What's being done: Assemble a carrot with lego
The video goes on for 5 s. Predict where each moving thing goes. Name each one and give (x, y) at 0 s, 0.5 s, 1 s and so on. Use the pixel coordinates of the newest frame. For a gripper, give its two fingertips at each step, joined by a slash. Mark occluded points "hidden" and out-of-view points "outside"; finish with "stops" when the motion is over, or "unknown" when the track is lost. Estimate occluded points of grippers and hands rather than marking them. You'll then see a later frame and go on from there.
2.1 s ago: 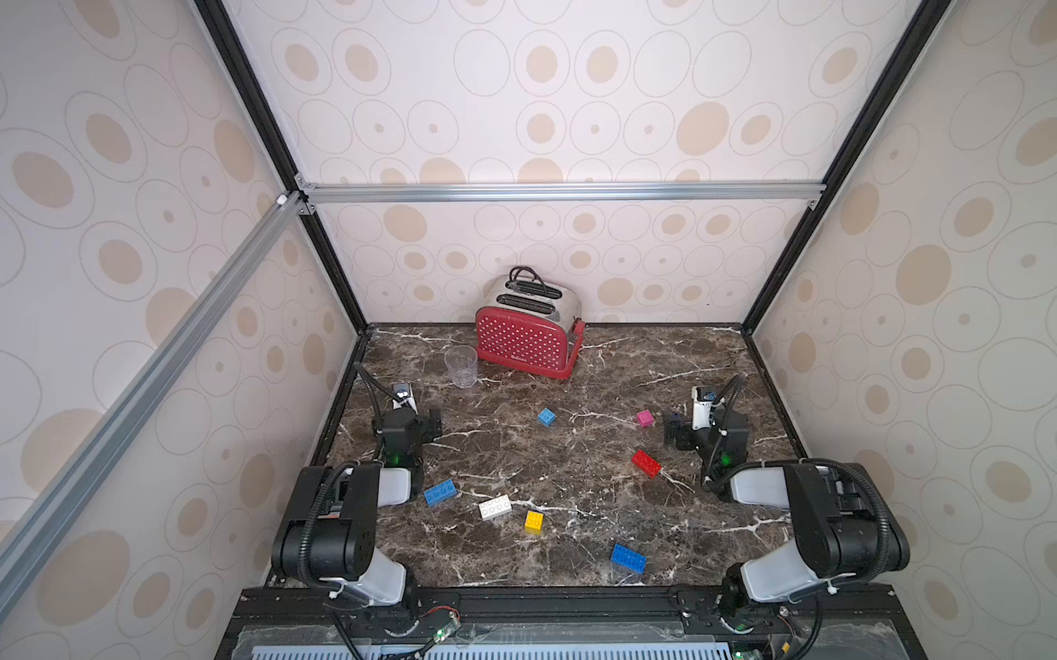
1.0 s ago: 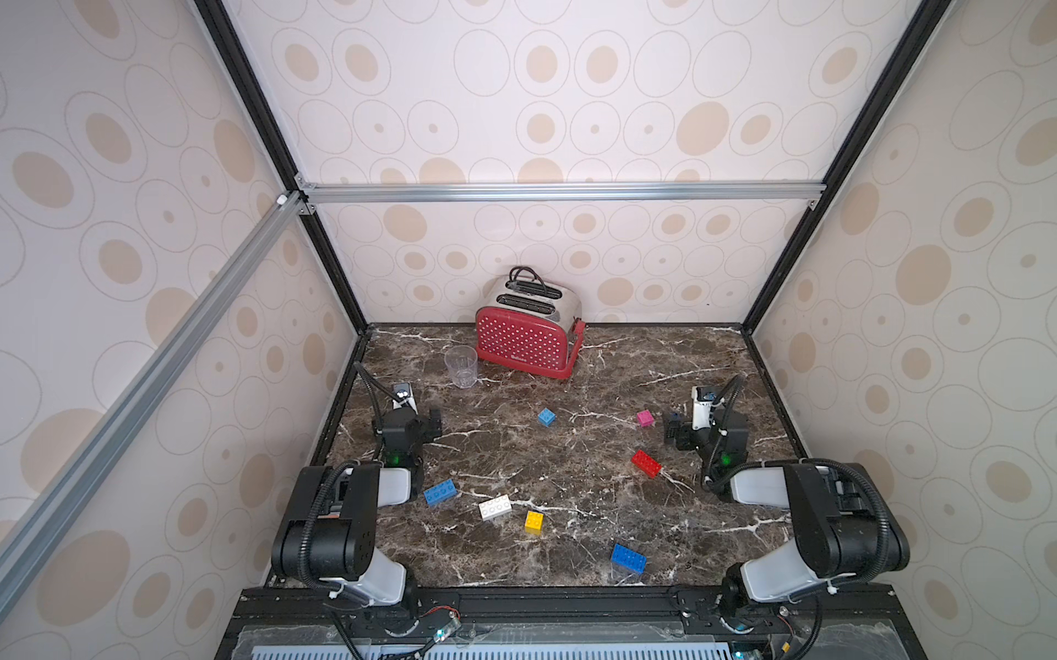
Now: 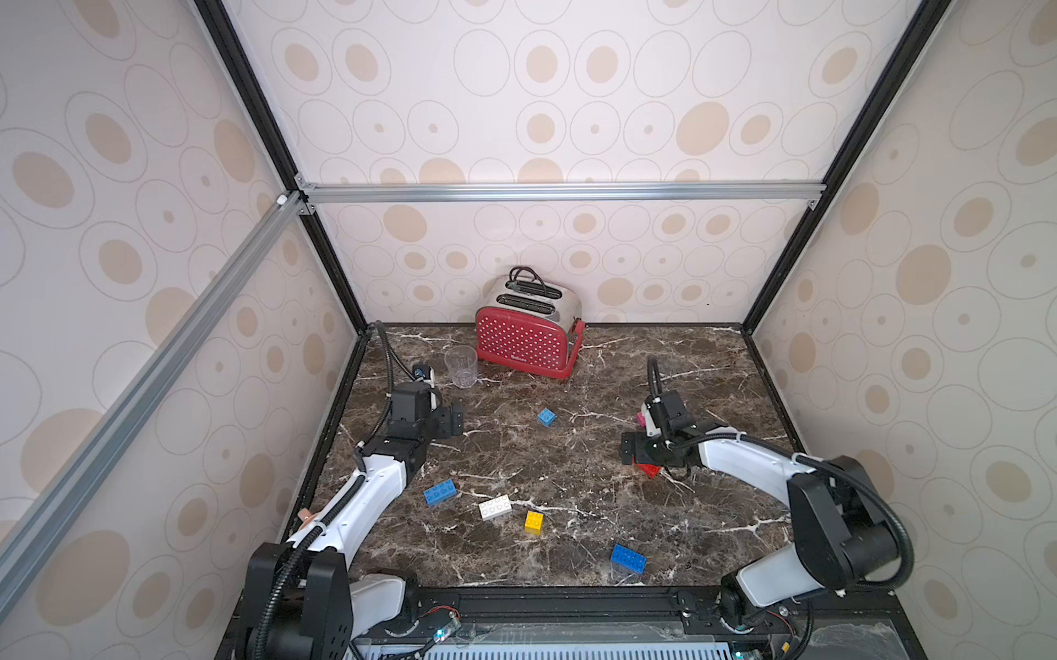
left gripper: (461, 431)/(461, 416) (464, 432)/(464, 417) (467, 435)/(467, 419) (471, 437)/(471, 420) (472, 437)/(472, 421) (472, 434)/(472, 417) (484, 438)/(486, 421) (492, 439)/(494, 422) stops
right gripper: (624, 462)/(624, 442) (602, 472)/(600, 453) (614, 472)/(612, 451) (622, 480)/(620, 461) (612, 479)/(610, 461) (614, 459)/(614, 441) (662, 418)/(663, 402) (662, 419)/(674, 414) (662, 421)/(678, 420) (659, 421)/(676, 421) (664, 431)/(679, 431)

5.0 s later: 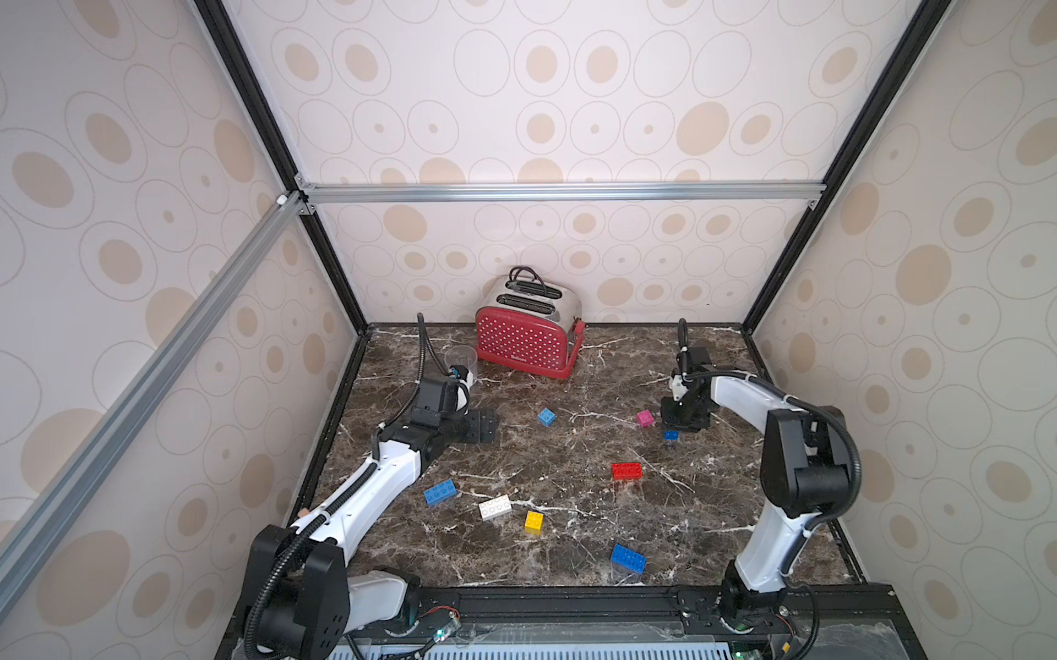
small dark blue lego brick: (671, 434) (630, 464) (613, 470) stops
right gripper: (664, 431)/(679, 431) (623, 462)/(639, 461) (605, 467)/(623, 467) (604, 467)/(623, 467) (604, 467)/(623, 467) (604, 470)/(623, 470) (616, 453)/(634, 453) (627, 435)/(645, 436) (636, 420)/(654, 422) stops

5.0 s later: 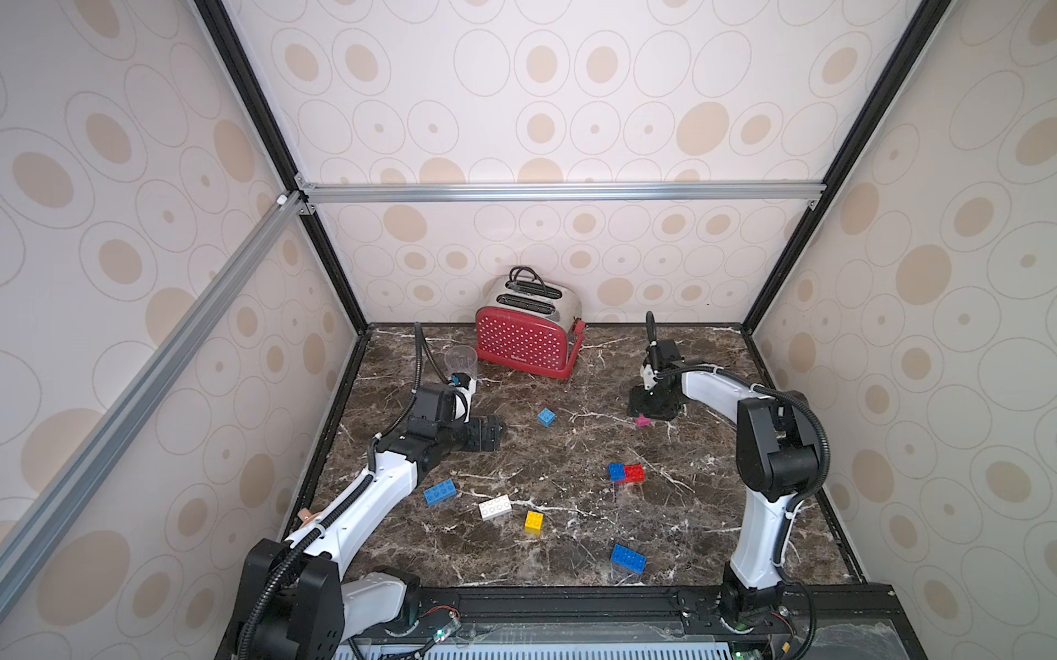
small pink lego brick: (642, 421) (641, 422) (641, 422) (641, 424) (642, 429) (643, 443) (644, 458) (644, 472) stops
right gripper: (633, 416)/(652, 419) (633, 418)/(650, 419) (633, 419)/(649, 419) (633, 421)/(650, 421) (634, 426)/(651, 426) (635, 440)/(651, 440) (635, 454)/(652, 454) (636, 469)/(652, 469) stops

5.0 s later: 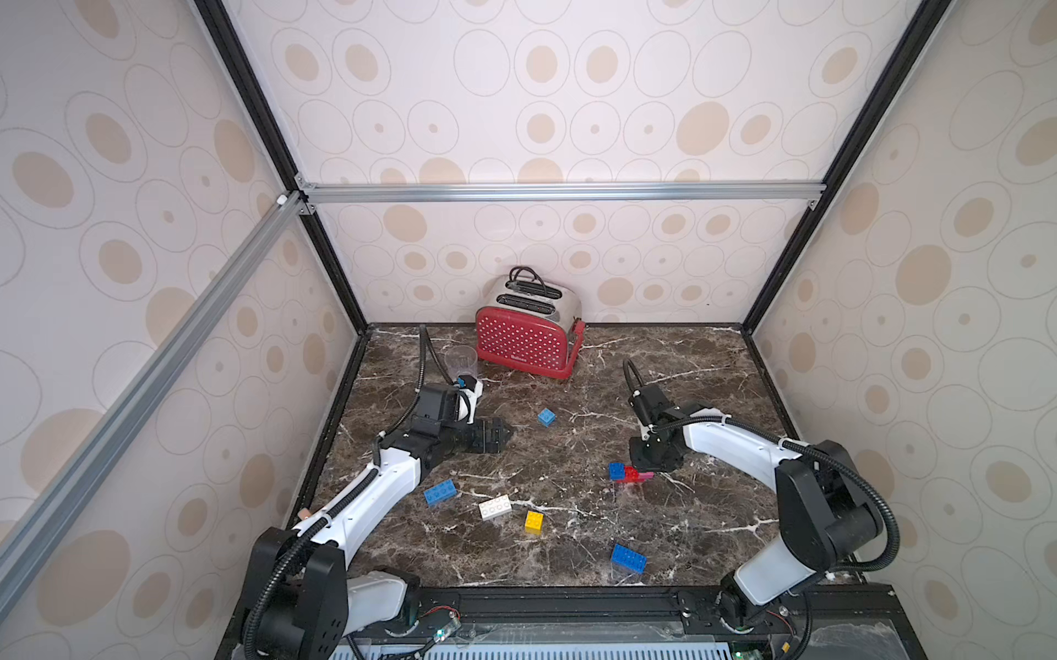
small dark blue lego brick: (616, 472) (617, 474) hidden hidden hidden (623, 454) hidden hidden hidden hidden (649, 439)
left gripper: (504, 447)/(507, 431) (504, 447)/(507, 431) (504, 447)/(507, 431) (504, 447)/(507, 431) (504, 447)/(507, 431) (504, 447)/(507, 431) (504, 447)/(507, 431) (503, 450)/(506, 432) (517, 475)/(523, 454) (535, 511)/(548, 496) (527, 522)/(544, 523)
right gripper: (636, 472)/(652, 472) (635, 471)/(657, 471) (632, 481)/(643, 474) (628, 498)/(619, 481) (626, 497)/(618, 477) (631, 483)/(630, 462) (633, 471)/(637, 452) (635, 462)/(641, 445) (637, 460)/(638, 439) (633, 462)/(633, 438) (634, 469)/(634, 444)

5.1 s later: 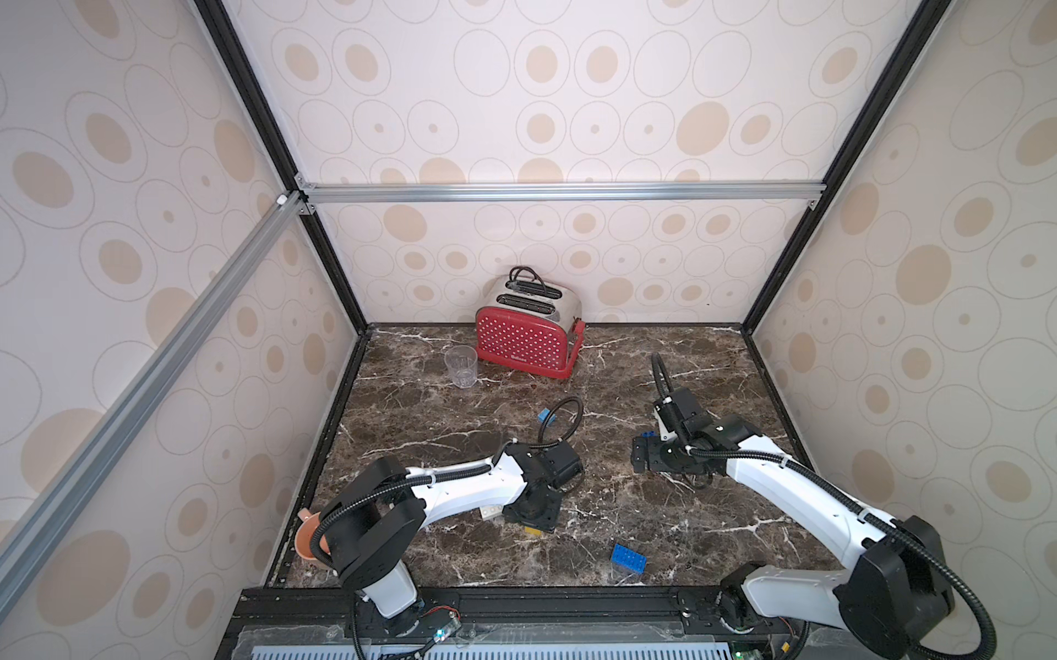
small yellow lego brick: (533, 525) (552, 501) (565, 480) (560, 475) stops
long dark blue lego brick: (628, 559) (628, 559) (628, 559) (628, 559) (628, 559) (628, 559) (628, 560) (616, 546) (586, 497) (565, 461) (563, 465)
left gripper: (525, 525)/(543, 528) (543, 501)/(563, 503) (555, 480)/(577, 482) (550, 475)/(571, 477) (549, 477)/(568, 474) (550, 485)/(555, 465) (545, 490)/(550, 469) (536, 493)/(541, 470) (517, 495)/(520, 472) stops
right gripper: (634, 470)/(634, 446) (634, 475)/(634, 450) (634, 479)/(634, 455) (628, 491)/(630, 468) (617, 535)/(621, 511) (620, 560)/(630, 543) (622, 567)/(632, 551) (611, 553)/(621, 538) (581, 503)/(588, 489) (560, 463)/(565, 452) (558, 466)/(563, 455)

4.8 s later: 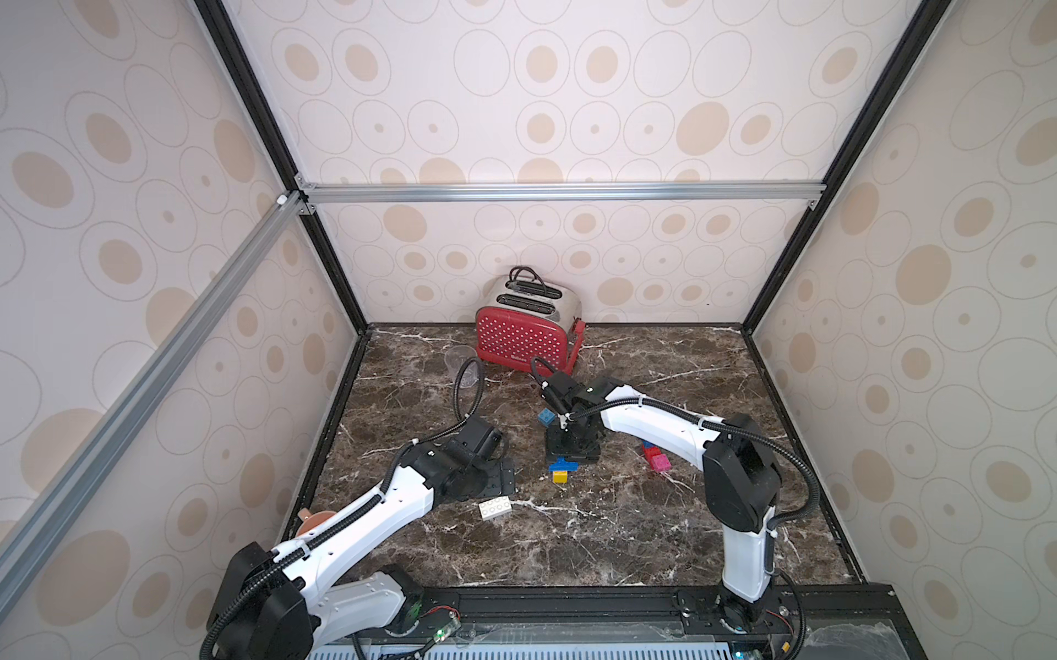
left gripper: (509, 493)/(512, 472) (509, 494)/(512, 472) (509, 495)/(512, 474) (509, 495)/(512, 474) (508, 495)/(511, 474) (500, 510)/(511, 489) (499, 516)/(508, 497) (499, 516)/(499, 499) (500, 515)/(496, 500) (500, 515)/(496, 500) (507, 497)/(502, 482)
right gripper: (558, 465)/(563, 454) (558, 467)/(563, 456) (557, 469)/(561, 457) (557, 469)/(561, 457) (551, 467)/(556, 452) (550, 461)/(553, 441) (562, 459)/(563, 437) (571, 462)/(573, 441) (571, 462)/(573, 441) (574, 462)/(576, 441) (583, 470)/(585, 447)

